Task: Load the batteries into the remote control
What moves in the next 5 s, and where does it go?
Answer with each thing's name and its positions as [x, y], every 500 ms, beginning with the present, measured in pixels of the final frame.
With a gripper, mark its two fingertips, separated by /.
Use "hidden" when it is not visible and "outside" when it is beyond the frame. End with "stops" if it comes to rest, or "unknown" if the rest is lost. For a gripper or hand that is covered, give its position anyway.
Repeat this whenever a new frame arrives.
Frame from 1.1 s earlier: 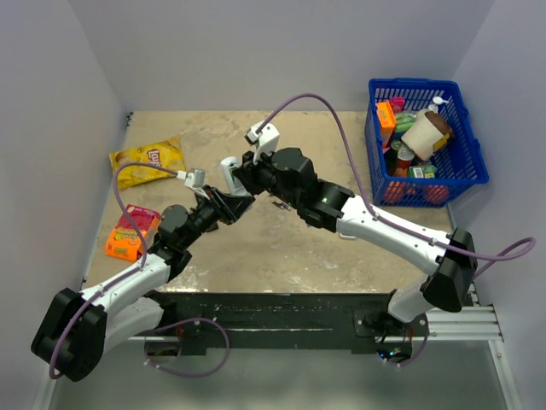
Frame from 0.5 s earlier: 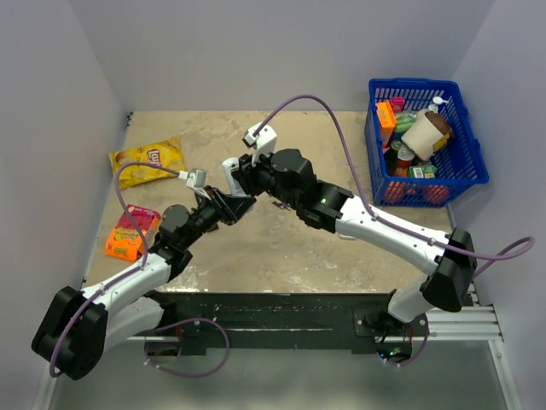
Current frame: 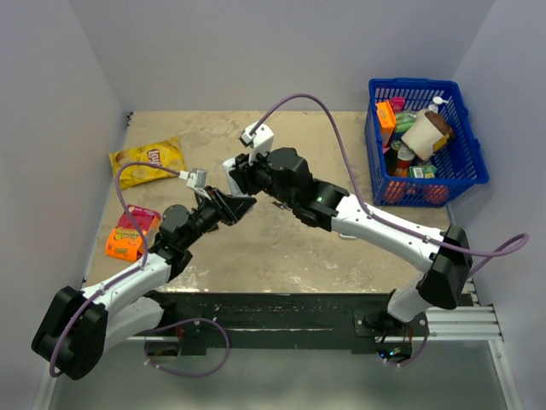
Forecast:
white remote control: [238, 184] [237, 184] [237, 183] [239, 181] [241, 180] [243, 182] [245, 183] [245, 185] [248, 185] [249, 180] [251, 180]
robot's left gripper: [251, 197]/[255, 198] [252, 197]/[255, 198] [251, 196]/[255, 197] [253, 193]/[256, 195] [257, 194]/[259, 196] [259, 196]/[261, 199] [260, 198]/[262, 201] [261, 198]/[263, 202] [262, 199]/[264, 202] [260, 193]/[264, 195] [263, 193]/[266, 197]
robot's right gripper: [231, 172]/[238, 167] [231, 173]/[240, 167] [230, 176]/[241, 168] [227, 176]/[251, 159] [245, 160]/[258, 145] [237, 168]/[246, 155] [234, 168]/[237, 163] [235, 169]/[236, 164] [238, 165]/[249, 151] [240, 156]/[264, 140] [246, 163]/[263, 152]

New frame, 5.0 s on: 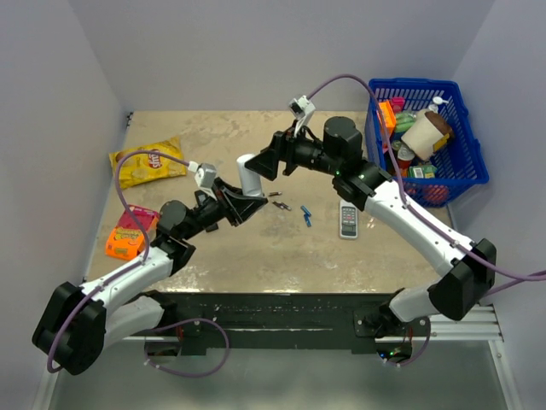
white remote control: [251, 180] [253, 183] [253, 183] [250, 180] [251, 181] [255, 185] [271, 210] [289, 240] [293, 250] [293, 255] [293, 255]
robot's left gripper: [264, 194]/[267, 198] [267, 197]/[269, 202] [267, 199]/[269, 203] [259, 195]/[264, 197] [260, 195]/[265, 198] [256, 192]/[267, 198] [210, 174]/[239, 178] [169, 161]/[204, 159] [158, 164]/[194, 161] [159, 164]/[196, 161] [155, 165]/[191, 161]
robot's right gripper: [245, 164]/[260, 153] [243, 169]/[245, 164] [239, 170]/[250, 156] [235, 170]/[261, 158] [237, 175]/[258, 167] [244, 176]/[257, 171] [282, 179]/[296, 173] [281, 232]/[292, 223] [283, 250]/[291, 241] [275, 257]/[292, 237] [261, 212]/[287, 200]

